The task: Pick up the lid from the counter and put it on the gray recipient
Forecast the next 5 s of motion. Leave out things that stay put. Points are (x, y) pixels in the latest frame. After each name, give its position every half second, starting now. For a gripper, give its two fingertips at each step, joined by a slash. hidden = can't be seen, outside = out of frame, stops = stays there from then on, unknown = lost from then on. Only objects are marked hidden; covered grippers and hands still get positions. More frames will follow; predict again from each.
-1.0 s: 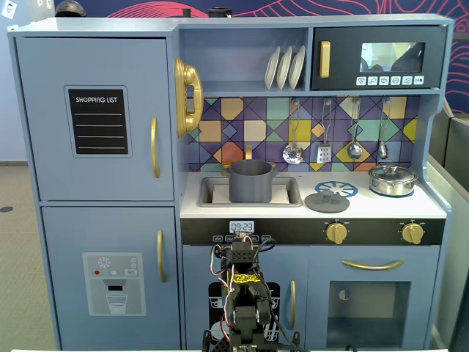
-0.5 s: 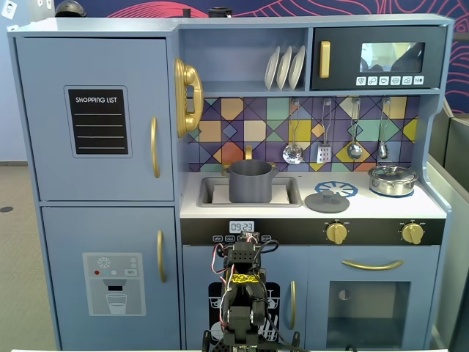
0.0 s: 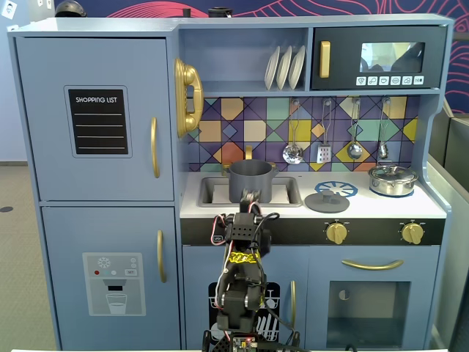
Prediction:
gray pot lid: (327, 202) (327, 202) (327, 202) (327, 202) (327, 202) (327, 202) (326, 195) (309, 165) (271, 157) (256, 162) (253, 164)
black robot gripper: (262, 226)/(248, 224) (299, 195)/(281, 197) (326, 189)/(308, 192) (338, 193)/(321, 194) (341, 195)/(326, 196) (341, 194)/(325, 196) (336, 185)/(322, 187) (317, 154)/(305, 156) (277, 148)/(266, 149) (260, 154)/(251, 154) (256, 155)/(247, 155)

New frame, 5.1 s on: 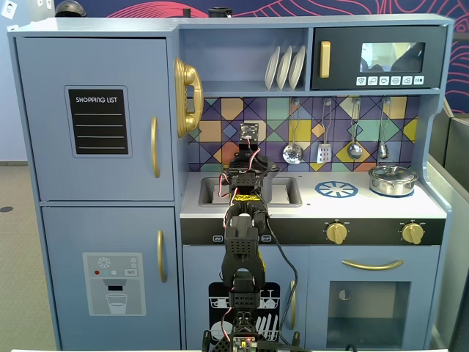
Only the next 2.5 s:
black robot gripper: (256, 155)/(247, 155) (259, 158)/(246, 158) (257, 157)/(241, 158) (252, 174)/(238, 175) (251, 216)/(242, 216) (249, 247)/(244, 247)

